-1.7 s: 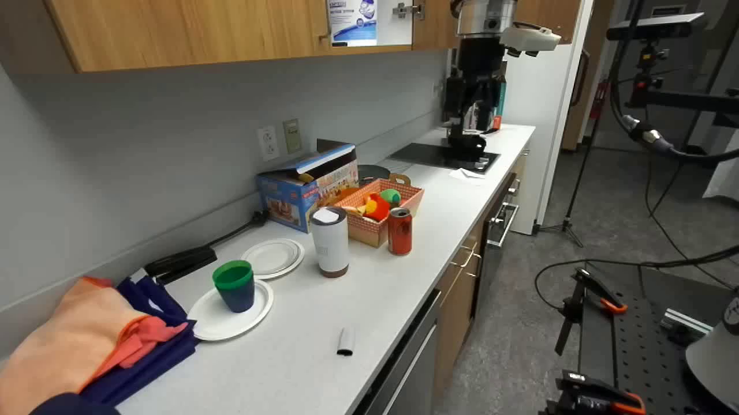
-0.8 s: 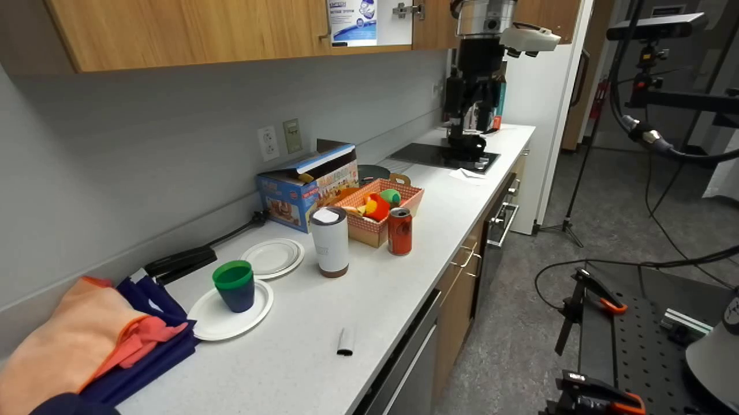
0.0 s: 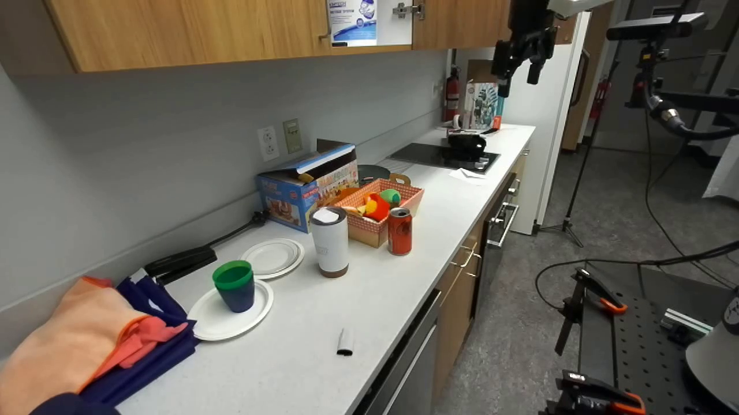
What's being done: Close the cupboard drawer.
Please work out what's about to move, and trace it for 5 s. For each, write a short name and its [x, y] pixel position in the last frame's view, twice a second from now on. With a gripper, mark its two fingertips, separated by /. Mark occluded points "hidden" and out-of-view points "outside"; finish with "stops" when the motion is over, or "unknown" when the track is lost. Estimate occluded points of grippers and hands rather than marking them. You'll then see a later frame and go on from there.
robot gripper: [503, 97]/[532, 83] [507, 86]/[540, 74] [518, 64]/[554, 56] [538, 34]/[578, 29] [550, 21]/[592, 16] outside outside outside outside outside outside

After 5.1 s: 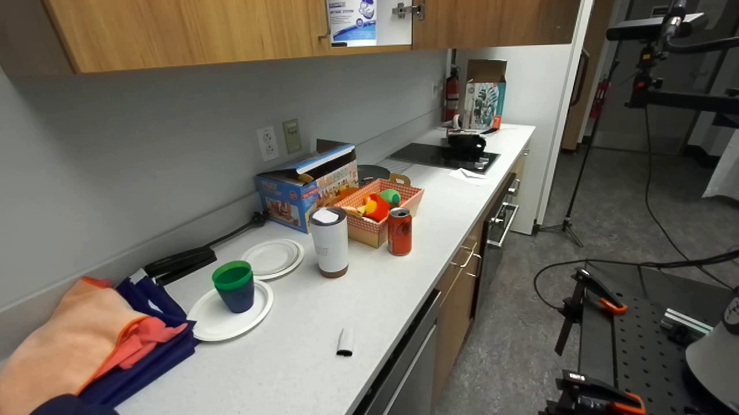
wooden cupboard door: [494, 22] [493, 22] [491, 22] [486, 23] [475, 23] [463, 23] [461, 23] [446, 24] [426, 24] [405, 25] [376, 25]

